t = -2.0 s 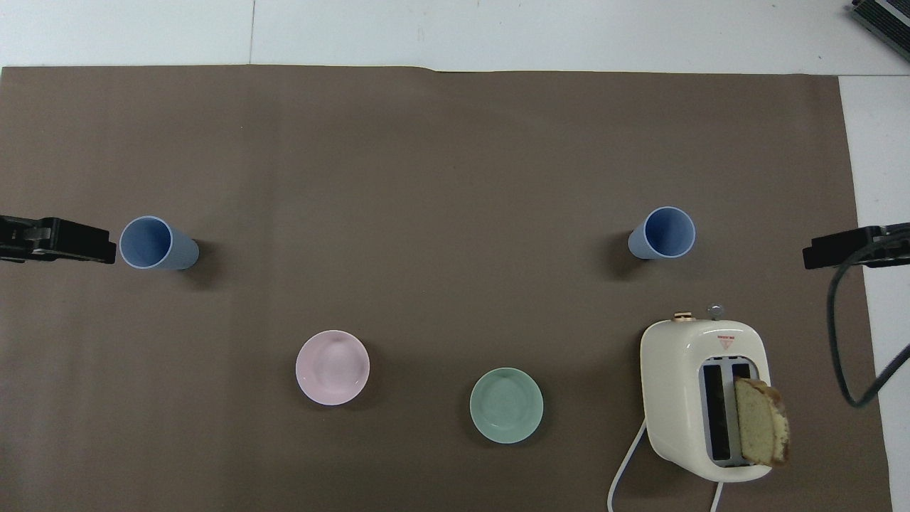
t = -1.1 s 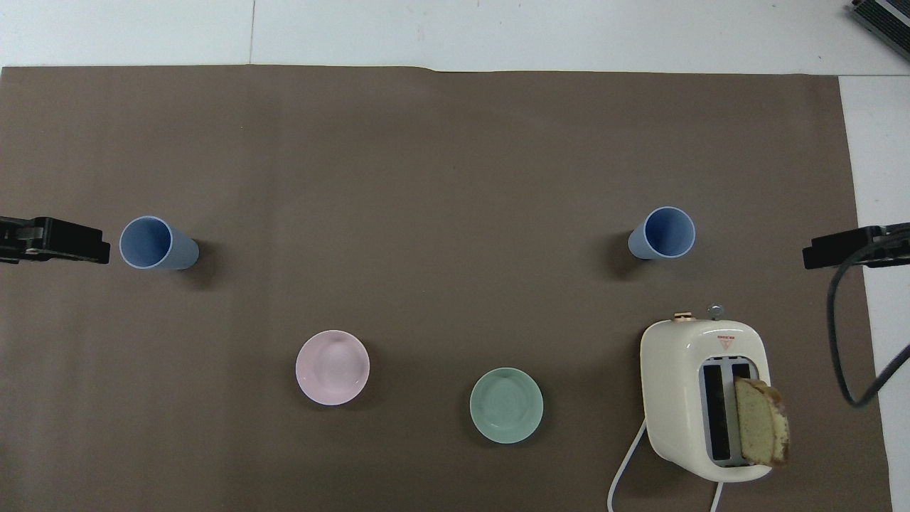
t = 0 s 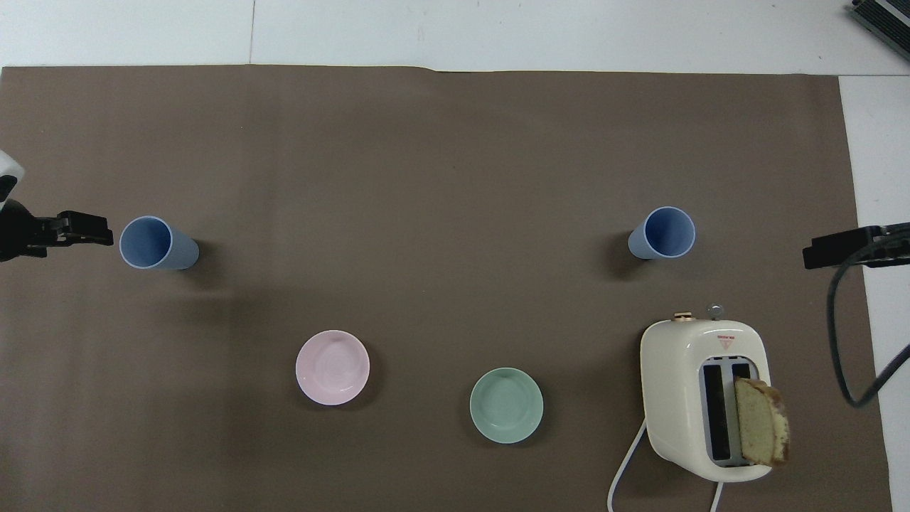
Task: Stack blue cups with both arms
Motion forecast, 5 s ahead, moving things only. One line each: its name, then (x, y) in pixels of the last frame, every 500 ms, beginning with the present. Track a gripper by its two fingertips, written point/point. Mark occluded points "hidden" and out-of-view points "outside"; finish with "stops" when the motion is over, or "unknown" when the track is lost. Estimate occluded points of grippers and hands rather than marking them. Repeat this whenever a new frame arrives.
blue cup: (156, 243) (156, 243) (156, 243) (155, 241) (139, 196) (260, 187) (378, 219) (417, 242) (427, 252) stops
robot's left gripper: (104, 236)/(40, 248) (135, 236)/(79, 247) (149, 245)/(96, 256) (135, 246)/(128, 248) (110, 201)/(107, 202) (235, 194)/(232, 195) (370, 233)/(367, 234) (400, 250)/(397, 250) (414, 255)/(402, 259) (405, 223)/(354, 242) (301, 212)/(241, 226)
robot's right gripper: (895, 253)/(811, 258) (895, 253)/(811, 258) (895, 253)/(811, 258) (895, 253)/(811, 258) (895, 253)/(811, 258) (895, 253)/(811, 258) (895, 253)/(811, 258) (895, 253)/(811, 258) (895, 253)/(811, 258) (895, 257)/(811, 262) (875, 251)/(795, 255)

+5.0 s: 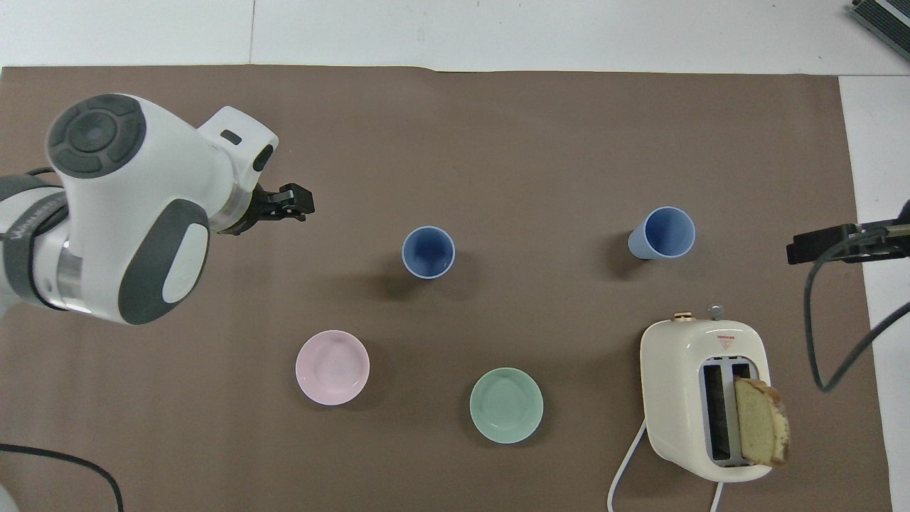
blue cup: (663, 233) (663, 233) (663, 233) (663, 233) (663, 234) (665, 235) (644, 211) (539, 212) (459, 227) (424, 240) (425, 243)
robot's left gripper: (303, 212)/(243, 226) (202, 225)/(137, 225) (159, 223)/(87, 217) (109, 234)/(27, 229) (77, 236)/outside (80, 237)/outside (87, 242)/(1, 242) (89, 256)/(3, 256) stops
robot's right gripper: (876, 251)/(796, 255) (794, 220)/(729, 224) (737, 221)/(682, 224) (722, 233)/(670, 236) (704, 239)/(677, 241) (691, 237)/(688, 237) (676, 211)/(672, 211) (566, 211)/(563, 210) (495, 234)/(492, 234) (451, 246)/(447, 246) (454, 244)/(451, 244)

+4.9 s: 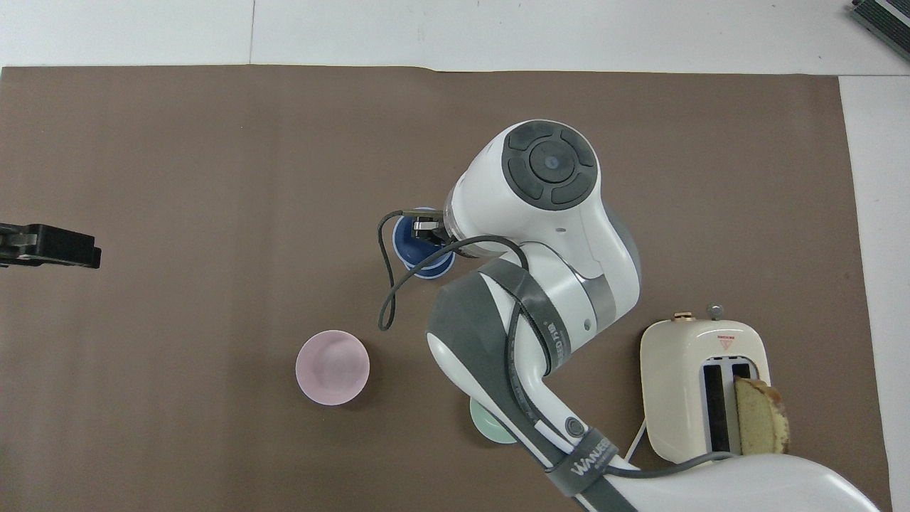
robot's right gripper: (453, 244)/(450, 243) (456, 247)/(453, 247) (461, 250)/(458, 249) (457, 255)/(454, 255) (473, 256)/(439, 252) (496, 242)/(440, 234) (574, 204)/(513, 192) (644, 195)/(578, 190) (751, 183)/(678, 183) (825, 186)/(745, 187) (842, 214)/(763, 212)

